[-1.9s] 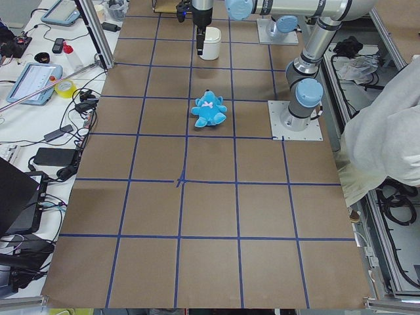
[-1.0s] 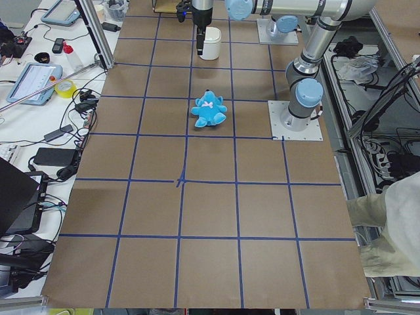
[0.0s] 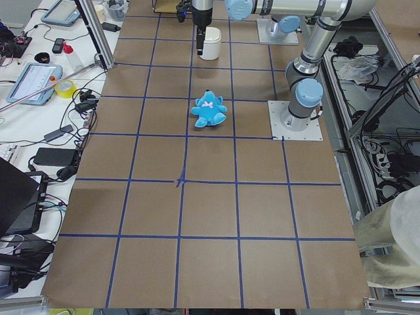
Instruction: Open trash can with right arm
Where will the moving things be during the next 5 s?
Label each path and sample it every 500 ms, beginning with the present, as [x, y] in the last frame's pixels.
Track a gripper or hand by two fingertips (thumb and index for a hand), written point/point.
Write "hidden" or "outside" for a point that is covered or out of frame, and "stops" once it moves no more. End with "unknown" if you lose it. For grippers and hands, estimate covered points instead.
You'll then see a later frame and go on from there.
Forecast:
robot's right gripper: outside [185, 12]/[187, 3] [196, 26]/[195, 22] [201, 26]/[200, 25] [200, 23]/[200, 23] [197, 28]/[197, 28] [197, 32]/[197, 32] [196, 34]/[196, 34] [195, 36]/[195, 35] [196, 31]/[196, 31] [194, 20]/[194, 20]

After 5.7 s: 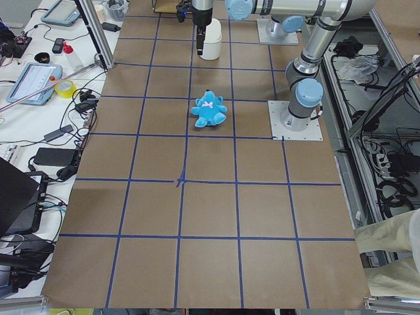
hand on the left: outside outside outside outside outside outside outside outside [7, 35]/[6, 41] [17, 37]/[16, 42] [12, 29]/[12, 35]

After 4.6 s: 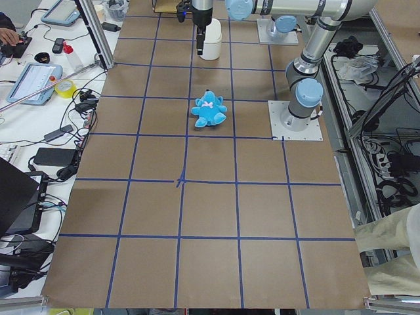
hand on the left: [18, 37]/[17, 43] [12, 28]/[11, 34] [6, 20]/[5, 25] outside outside outside outside outside outside outside outside

